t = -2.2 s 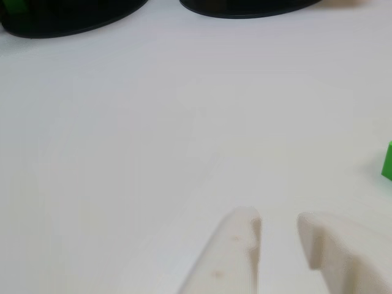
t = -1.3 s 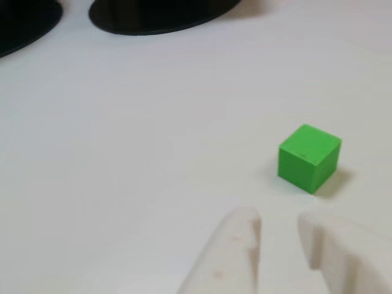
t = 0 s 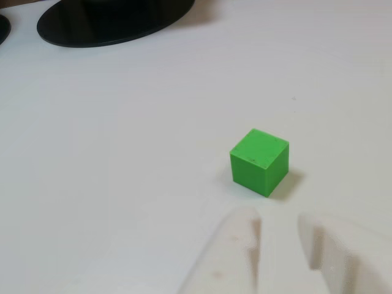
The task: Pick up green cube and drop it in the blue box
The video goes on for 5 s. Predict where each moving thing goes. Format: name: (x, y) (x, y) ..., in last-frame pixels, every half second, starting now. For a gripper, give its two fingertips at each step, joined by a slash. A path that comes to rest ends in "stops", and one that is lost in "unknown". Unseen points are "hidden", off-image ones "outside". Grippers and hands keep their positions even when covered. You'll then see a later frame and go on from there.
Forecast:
green cube: (260, 162) (257, 135) (307, 134) (315, 200) (303, 124) (313, 115) (313, 145) (302, 159) (300, 152) (307, 159) (326, 182)
white robot gripper: (251, 210)/(303, 216) (251, 210)/(303, 216) (251, 210)/(303, 216) (251, 210)/(303, 216) (251, 210)/(303, 216) (251, 210)/(303, 216) (251, 210)/(303, 216) (251, 210)/(326, 213) (251, 210)/(374, 213) (251, 210)/(391, 218) (251, 210)/(391, 219)

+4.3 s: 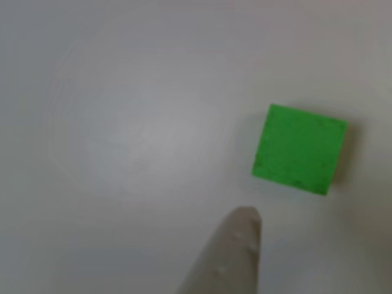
green cube: (300, 149) (319, 173) (338, 196) (347, 216) (350, 213) (379, 233) (391, 263) (391, 262) (362, 263) (336, 263) (331, 262)
white robot gripper: (251, 210)/(391, 217) (251, 210)/(391, 219) (251, 210)/(391, 220) (251, 210)/(391, 221) (251, 210)/(391, 221) (251, 210)/(391, 221) (251, 210)/(391, 220) (251, 210)/(391, 219) (251, 210)/(391, 214) (251, 210)/(383, 210) (251, 210)/(377, 210)

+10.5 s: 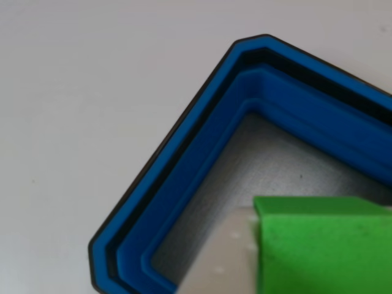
green cube: (331, 262) (319, 260) (287, 253) (263, 281) (254, 228) (254, 105) (298, 8) hidden hidden hidden hidden
white robot gripper: (251, 210)/(377, 210) (251, 210)/(380, 210) (251, 210)/(390, 211) (251, 210)/(350, 212) (251, 210)/(317, 214) (251, 210)/(308, 215) stops

